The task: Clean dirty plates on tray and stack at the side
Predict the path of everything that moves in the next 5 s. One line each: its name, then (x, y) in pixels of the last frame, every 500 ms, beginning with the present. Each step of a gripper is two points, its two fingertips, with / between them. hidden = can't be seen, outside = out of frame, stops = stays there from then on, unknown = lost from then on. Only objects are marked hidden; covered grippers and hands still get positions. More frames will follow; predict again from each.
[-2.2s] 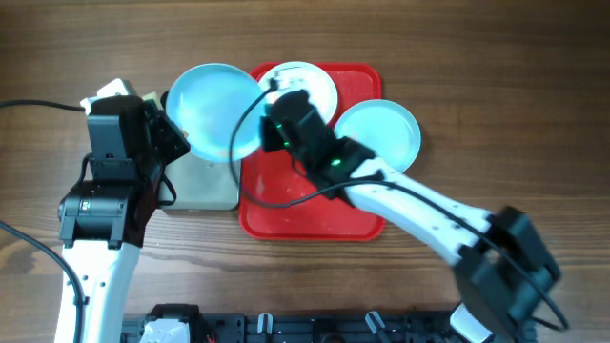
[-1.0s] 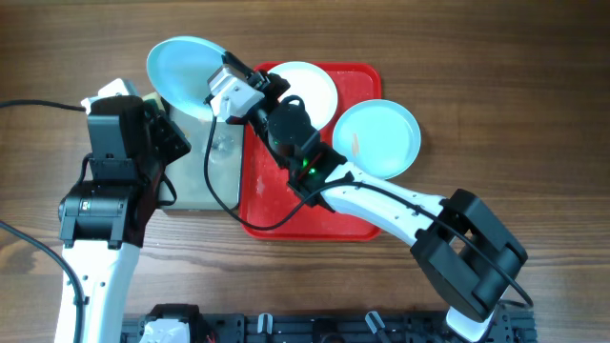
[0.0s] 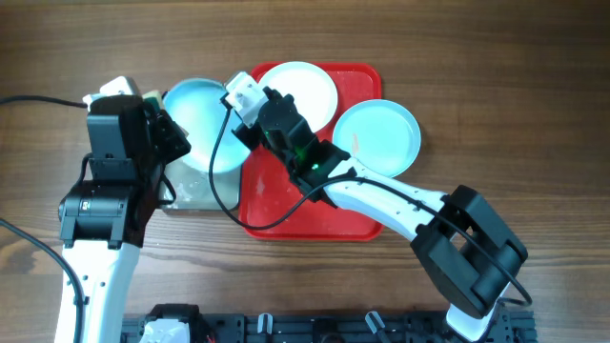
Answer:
light blue plate: (208, 125) (247, 126) (348, 103) (462, 73) (487, 87) (478, 112) (444, 119) (428, 121) stops
green and yellow sponge: (151, 106) (154, 105) (163, 108) (166, 110) stops
robot's left gripper: (162, 121)/(163, 121) (164, 121)/(165, 121) (174, 124)/(174, 124) stops
robot's right gripper: (234, 93)/(235, 93) (282, 87)/(283, 87) (409, 81)/(410, 81) (526, 79)/(526, 79) (546, 94)/(546, 94) (529, 116)/(529, 117) (483, 128)/(483, 129) (465, 130)/(465, 130) (446, 131)/(463, 133) (425, 125)/(441, 127) (405, 132)/(416, 132)

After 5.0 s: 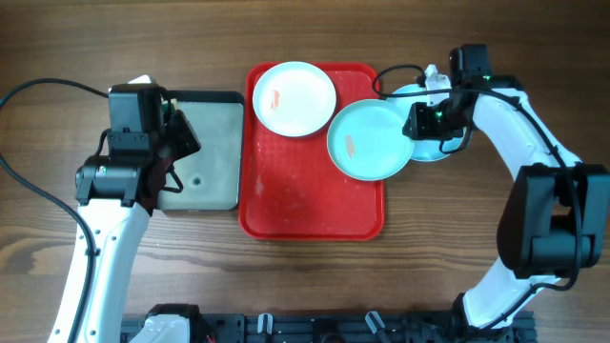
teal plate: (371, 139) (347, 151) (323, 163) (314, 173) (313, 176) (312, 177) (309, 177) stops
green and yellow sponge: (167, 112) (167, 113) (167, 114) (168, 115) (168, 116) (171, 118) (186, 124) (208, 133) (241, 146) (274, 159) (284, 164)
robot's left gripper: (176, 128)/(176, 128) (176, 130)/(177, 130) (176, 130)/(177, 130) (177, 131)/(177, 131) (177, 131)/(177, 131) (180, 131)/(180, 131) (190, 131)/(190, 131) (211, 136)/(211, 136) (261, 146)/(261, 146) (280, 159)/(280, 159) (287, 166)/(288, 166)
robot's right gripper: (405, 132)/(416, 132) (409, 139)/(409, 139) (365, 157)/(365, 157) (348, 163)/(360, 164) (338, 144)/(354, 141) (349, 160)/(352, 160) (351, 172)/(351, 172) stops

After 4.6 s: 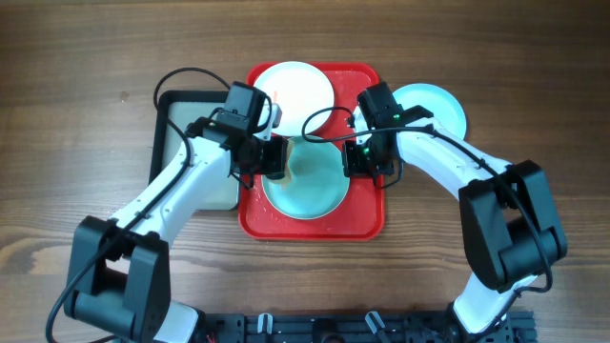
green and yellow sponge: (280, 162) (285, 165) (289, 168) (288, 173) (286, 176) (284, 177) (284, 177) (284, 179) (283, 179) (285, 180) (296, 182)
robot's left gripper: (282, 162)/(282, 162) (292, 167)/(292, 167) (291, 167)/(291, 167) (290, 170)/(291, 170) (282, 176)/(282, 176) (278, 176)/(284, 176) (279, 176)/(283, 176) (281, 176)/(281, 176) (280, 177)/(280, 177) (284, 179)/(284, 179) (292, 180)/(292, 180)

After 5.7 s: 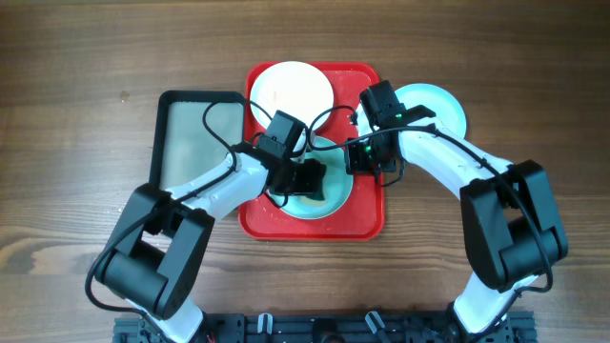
green and yellow sponge: (313, 184) (315, 171) (281, 165) (279, 172) (289, 175) (308, 177) (327, 178) (260, 160) (213, 152) (203, 157) (203, 157)
robot's left gripper: (319, 186)/(319, 186) (316, 170)/(316, 170) (282, 166)/(282, 166) (277, 172)/(277, 172) (293, 185)/(293, 185) (309, 186)/(309, 186) (328, 177)/(328, 177) (272, 144)/(272, 144) (202, 151)/(202, 151) stops

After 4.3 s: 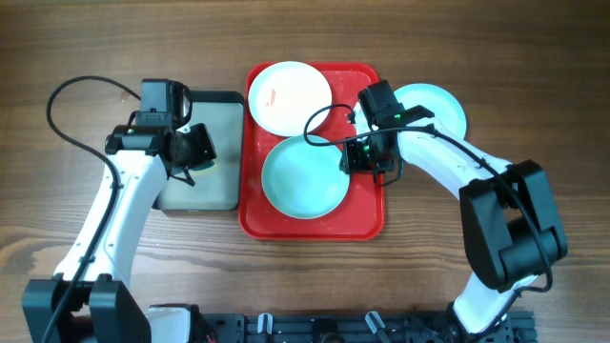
teal plate: (305, 177) (308, 177) (317, 146) (316, 124) (294, 144) (301, 131) (285, 120) (277, 124) (277, 131) (305, 124) (396, 80)
green and yellow sponge: (203, 156) (203, 157) (203, 157) (206, 160) (213, 166) stops
robot's left gripper: (199, 151)/(200, 151) (200, 152)/(200, 152) (200, 152)/(200, 152) (204, 152)/(204, 152) (204, 142)/(204, 142) stops
robot's right gripper: (342, 167)/(354, 167) (349, 172)/(349, 172) (355, 132)/(355, 132) (362, 114)/(362, 114) (337, 126)/(337, 126) (343, 115)/(343, 115) (327, 110)/(327, 110) (328, 102)/(328, 102) (296, 132)/(297, 132) (348, 111)/(348, 111) (463, 84)/(464, 84)

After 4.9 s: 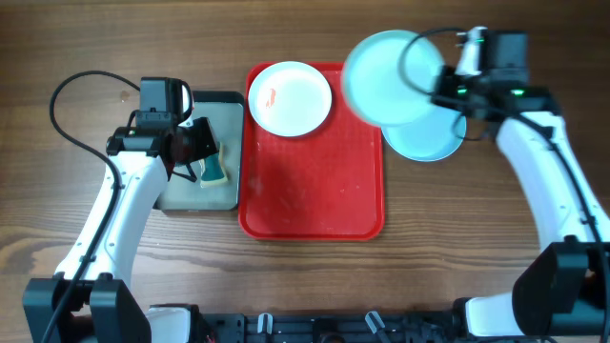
teal plate: (394, 78) (408, 90) (422, 102) (420, 114) (422, 116) stops
robot's right gripper: (442, 85)/(442, 85) (485, 103)/(486, 104) (468, 120)/(468, 120) (457, 129)/(458, 129) (453, 128)/(464, 132) (406, 115)/(420, 119) (326, 102)/(348, 98) (320, 99)/(345, 94) (317, 101)/(340, 99) (317, 104)/(334, 102) (323, 104)/(330, 104)

